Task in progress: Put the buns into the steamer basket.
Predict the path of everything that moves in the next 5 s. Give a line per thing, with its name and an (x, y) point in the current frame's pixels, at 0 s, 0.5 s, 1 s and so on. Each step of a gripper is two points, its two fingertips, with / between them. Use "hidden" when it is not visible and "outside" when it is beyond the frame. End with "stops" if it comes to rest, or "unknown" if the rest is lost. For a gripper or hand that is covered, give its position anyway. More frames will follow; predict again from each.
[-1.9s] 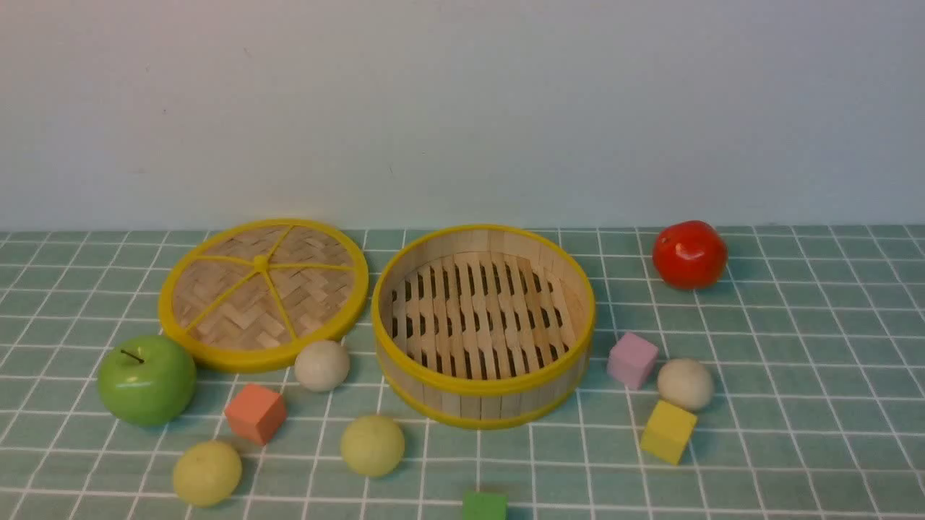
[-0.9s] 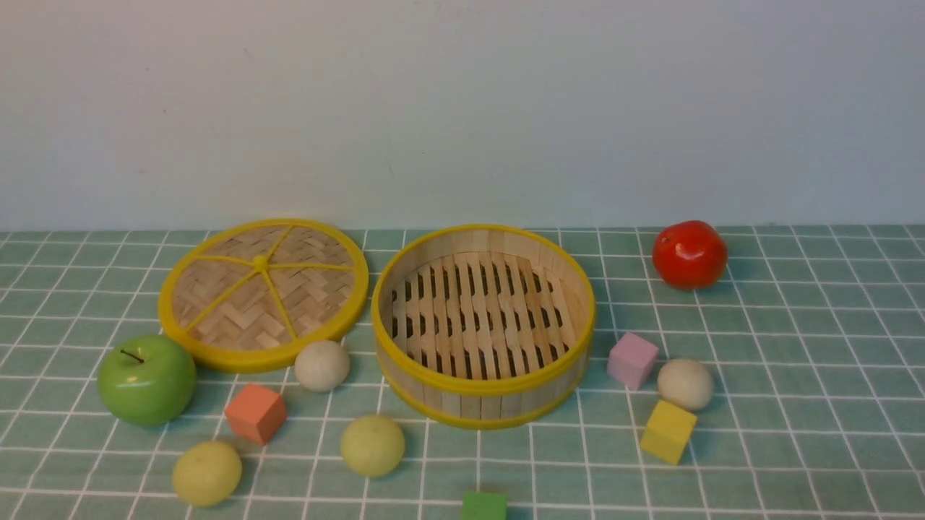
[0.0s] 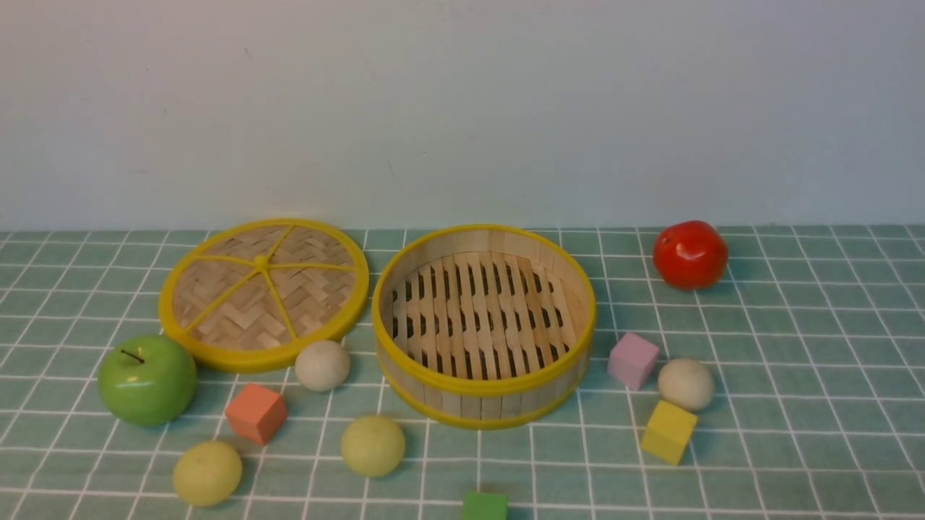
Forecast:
yellow bun: (207, 472) (207, 472) (207, 472) (207, 472) (207, 472) (207, 472) (208, 472) (210, 474) (205, 440) (317, 287) (425, 307)
robot's left gripper: outside outside outside (56, 374)/(93, 355) (171, 409)/(204, 400) (165, 454)/(198, 447) (184, 459)/(215, 452) (190, 463)/(219, 456) (198, 454)/(198, 454) (281, 217)/(281, 217) (450, 301)/(450, 301)

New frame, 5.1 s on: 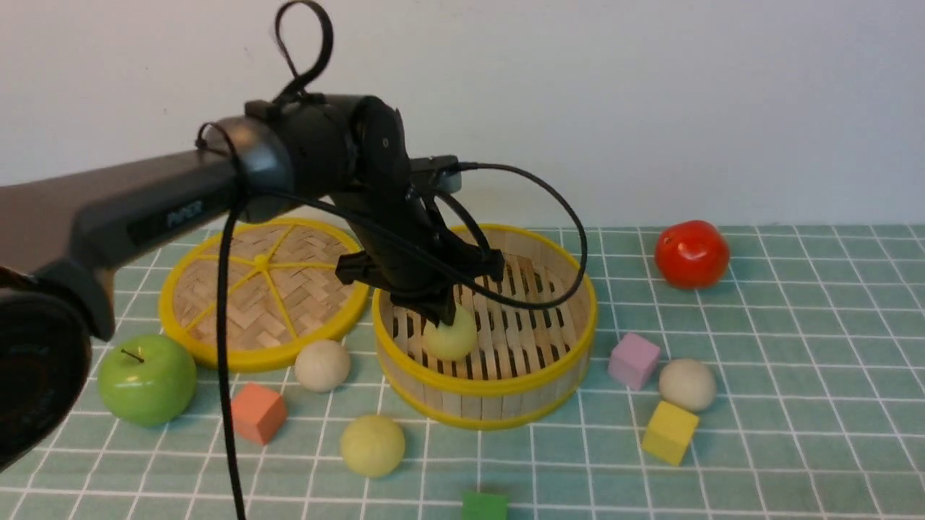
yellow bun: (373, 445) (373, 445) (373, 445) (373, 445) (373, 451) (392, 396) (452, 240) (478, 255) (503, 270) (519, 279) (519, 279)
robot's left gripper: (450, 319)/(451, 319) (380, 296)/(417, 298) (340, 367)/(388, 373) (364, 415)/(400, 421) (375, 436)/(391, 439) (377, 400)/(377, 400) (477, 201)/(478, 201) (517, 259)/(519, 259) (473, 247)/(513, 251) (328, 174)/(373, 185) (281, 316)/(305, 316)

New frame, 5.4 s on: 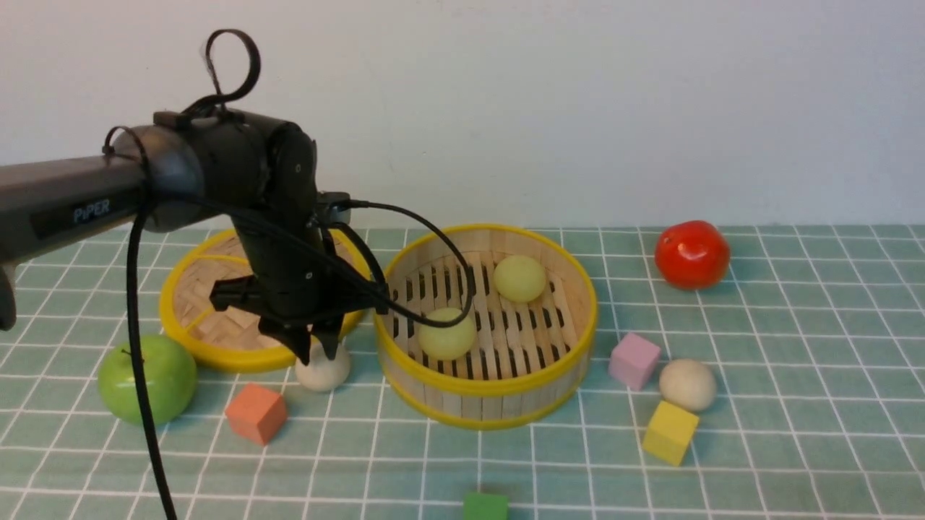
white bun: (322, 365) (322, 365) (322, 370) (321, 371) (378, 307) (435, 243) (455, 263) (457, 269) stops
robot's left gripper: (310, 347)/(334, 348) (313, 333)/(338, 334) (310, 352)/(336, 353) (323, 359)/(323, 359) (327, 257)/(327, 257) (430, 208)/(430, 208) (455, 250)/(456, 250) (444, 265)/(465, 265) (379, 162)/(428, 162) (213, 147)/(224, 146) (96, 478)/(103, 478)

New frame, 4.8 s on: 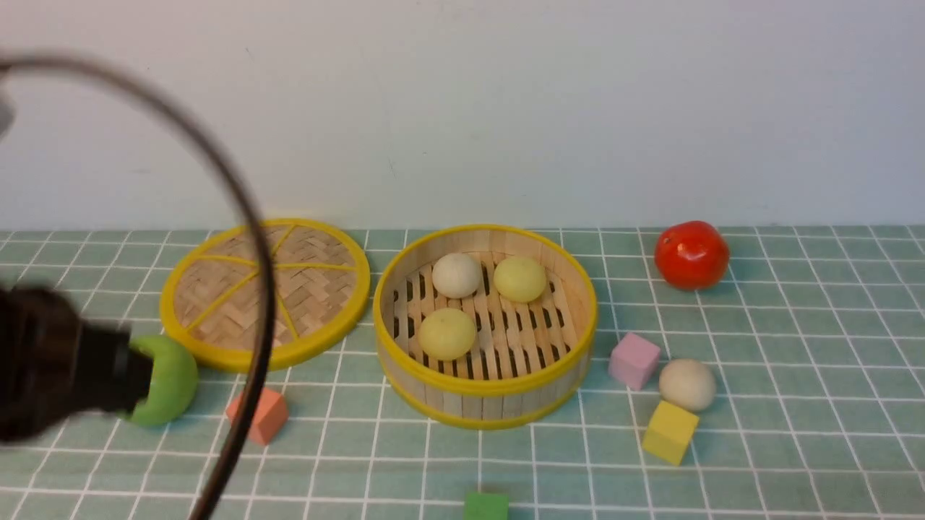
robot's left gripper: (123, 379)/(130, 379) (85, 470)/(93, 471) (84, 470)/(95, 470) (44, 401)/(44, 401) outside stops

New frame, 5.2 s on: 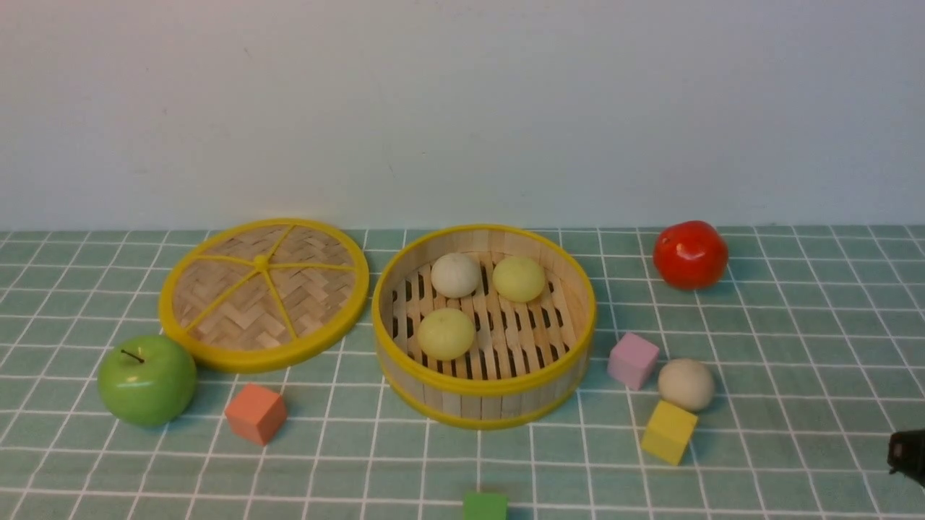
white bun: (685, 384) (685, 384) (685, 384) (685, 384) (686, 384) (687, 362) (688, 324) (624, 263) (526, 319) (519, 334) (516, 335)
robot's right gripper: (891, 452)/outside (861, 516)/outside (837, 429)/(871, 431) (698, 365)/(725, 362) (665, 367)/(690, 365) (670, 375)/(690, 372) (691, 367)/(693, 367) (628, 248)/(630, 248) (524, 305)/(528, 304) (518, 308)/(558, 302) (743, 208)/(786, 204)

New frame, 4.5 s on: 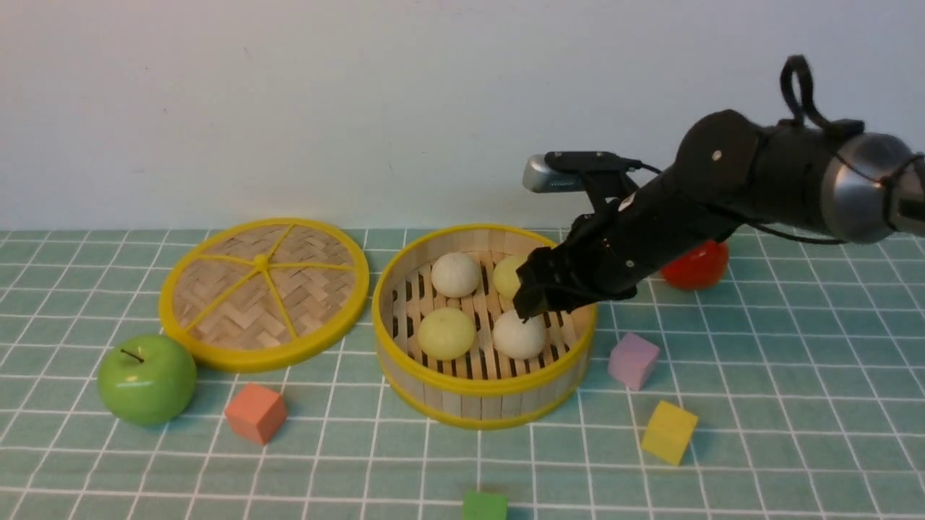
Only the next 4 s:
robot's right gripper: (518, 308)/(558, 302) (743, 208)/(786, 204) outside outside outside outside outside stops

